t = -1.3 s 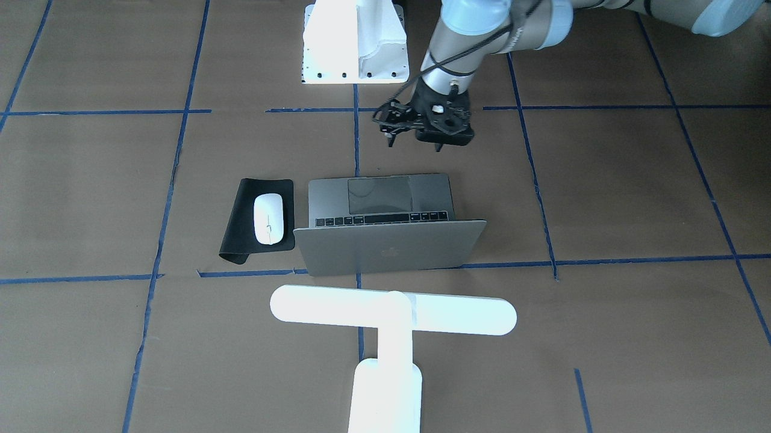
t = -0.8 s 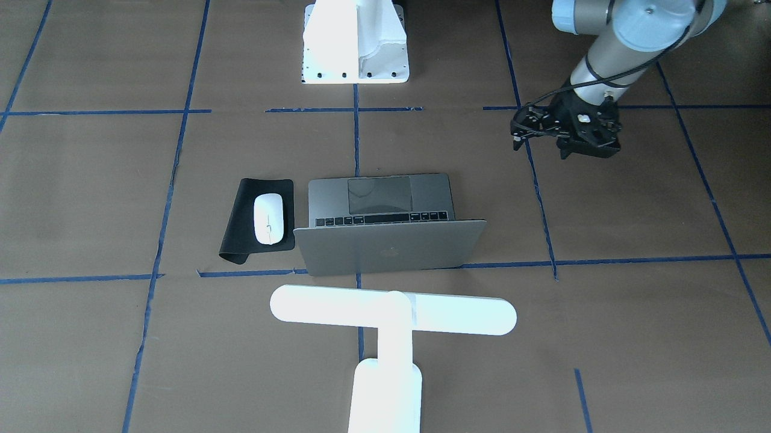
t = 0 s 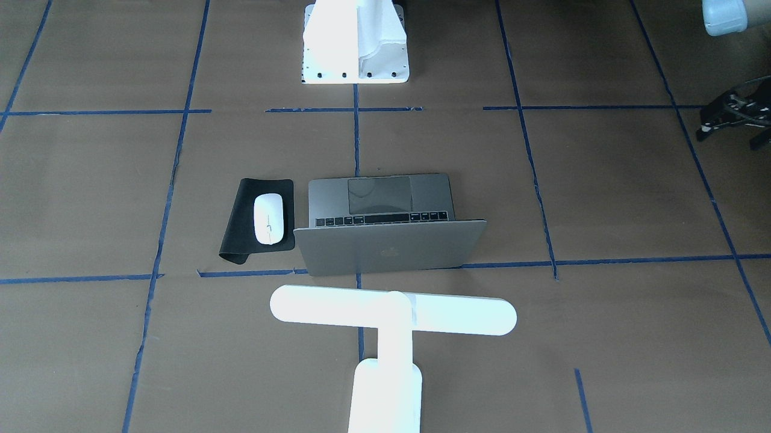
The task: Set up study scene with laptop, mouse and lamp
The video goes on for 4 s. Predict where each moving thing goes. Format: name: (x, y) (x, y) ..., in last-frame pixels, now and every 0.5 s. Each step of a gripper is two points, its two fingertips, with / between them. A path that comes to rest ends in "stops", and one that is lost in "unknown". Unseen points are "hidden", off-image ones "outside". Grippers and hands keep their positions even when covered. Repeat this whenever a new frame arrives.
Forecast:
robot's left gripper: (740, 150)/(692, 141) outside outside outside stops

